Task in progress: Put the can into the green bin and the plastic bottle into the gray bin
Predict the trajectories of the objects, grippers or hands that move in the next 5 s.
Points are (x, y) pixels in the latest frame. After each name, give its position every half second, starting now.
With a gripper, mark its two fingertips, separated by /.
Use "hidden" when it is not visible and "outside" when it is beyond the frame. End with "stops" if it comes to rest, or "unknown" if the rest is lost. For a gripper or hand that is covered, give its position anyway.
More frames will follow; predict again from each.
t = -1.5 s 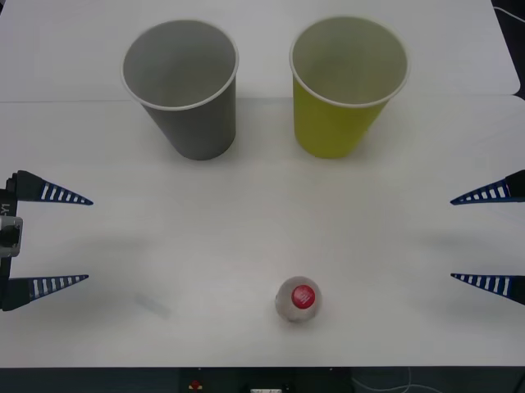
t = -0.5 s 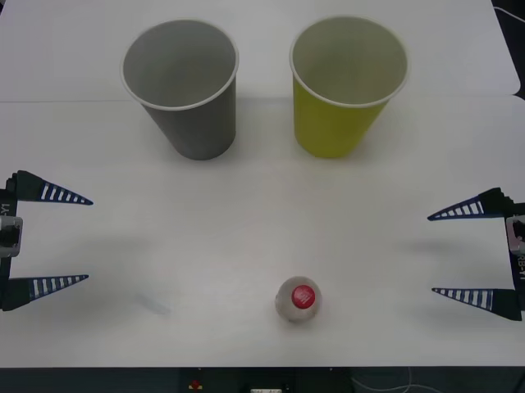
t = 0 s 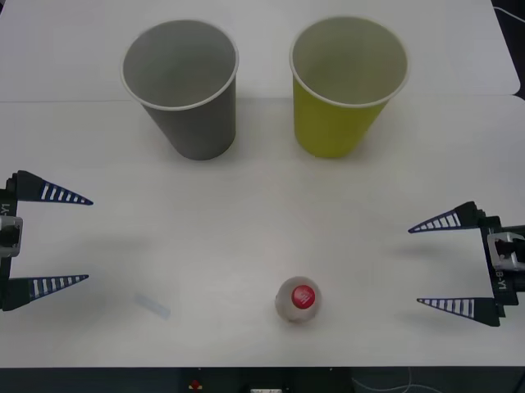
plastic bottle with red cap: (298, 300) (298, 300) (298, 300) (298, 300) (298, 300) (298, 295) (298, 286) (299, 269) (299, 252) (304, 222) (311, 180)
robot's right gripper: (420, 302)/(410, 239) (402, 317)/(392, 254) (366, 326)/(361, 264) (326, 329)/(326, 269) (288, 332)/(292, 272) (278, 320)/(281, 280) (279, 304)/(280, 290) (283, 298)/(284, 284) (287, 276)/(288, 261) (292, 245)/(295, 232) (294, 202)/(300, 192)

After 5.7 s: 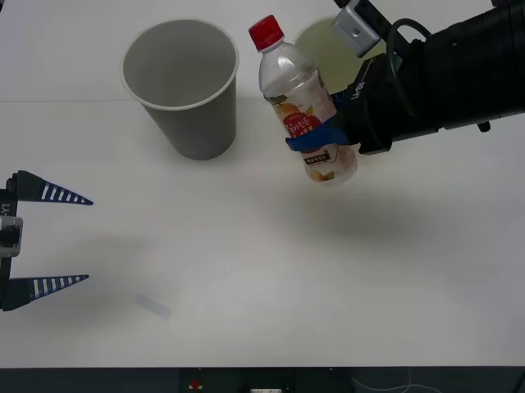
plastic bottle with red cap: (306, 107) (255, 66) (205, 24) (182, 29) (174, 55) (180, 84) (181, 88) stops
robot's right gripper: (292, 136)/(298, 125) (243, 64)/(251, 54) (186, 29)/(196, 21) (167, 41)/(177, 33) (154, 41)/(174, 25) (133, 41)/(178, 6) (172, 51)/(208, 12) (234, 65)/(260, 22) (304, 127)/(319, 72) (367, 193)/(372, 130) (424, 239)/(421, 174)

